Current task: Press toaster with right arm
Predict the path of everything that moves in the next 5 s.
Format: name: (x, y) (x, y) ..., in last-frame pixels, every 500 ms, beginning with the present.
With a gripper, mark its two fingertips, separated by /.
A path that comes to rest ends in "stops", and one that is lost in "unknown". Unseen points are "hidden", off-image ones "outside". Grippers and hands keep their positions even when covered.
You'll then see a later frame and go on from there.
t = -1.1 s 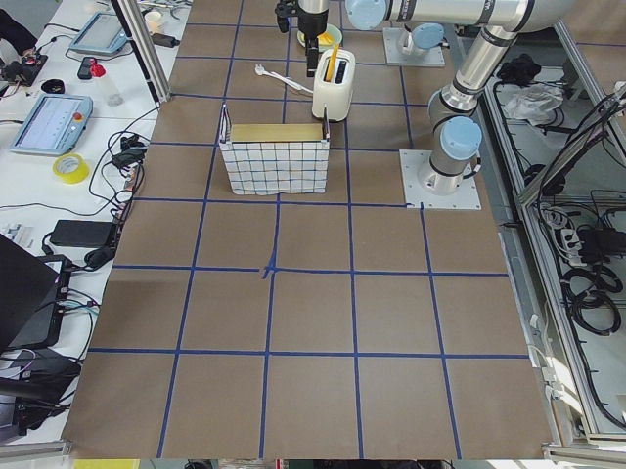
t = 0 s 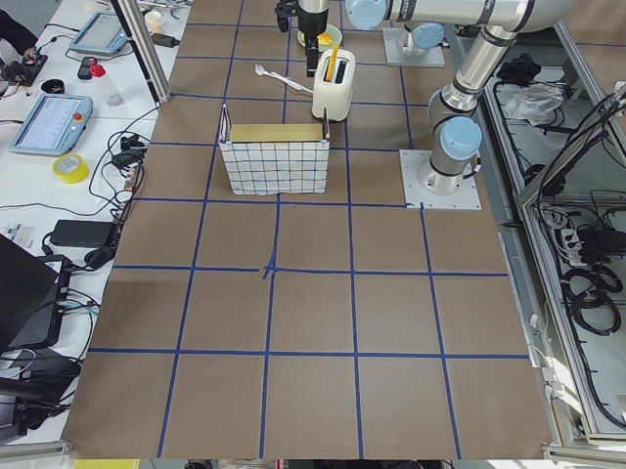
right gripper: outside outside outside outside (331, 20)/(334, 20) (332, 25)/(335, 25) (336, 36)/(339, 36) (339, 47)/(342, 47) (339, 51)/(342, 51) (338, 53)/(341, 53) (335, 46)/(338, 46)

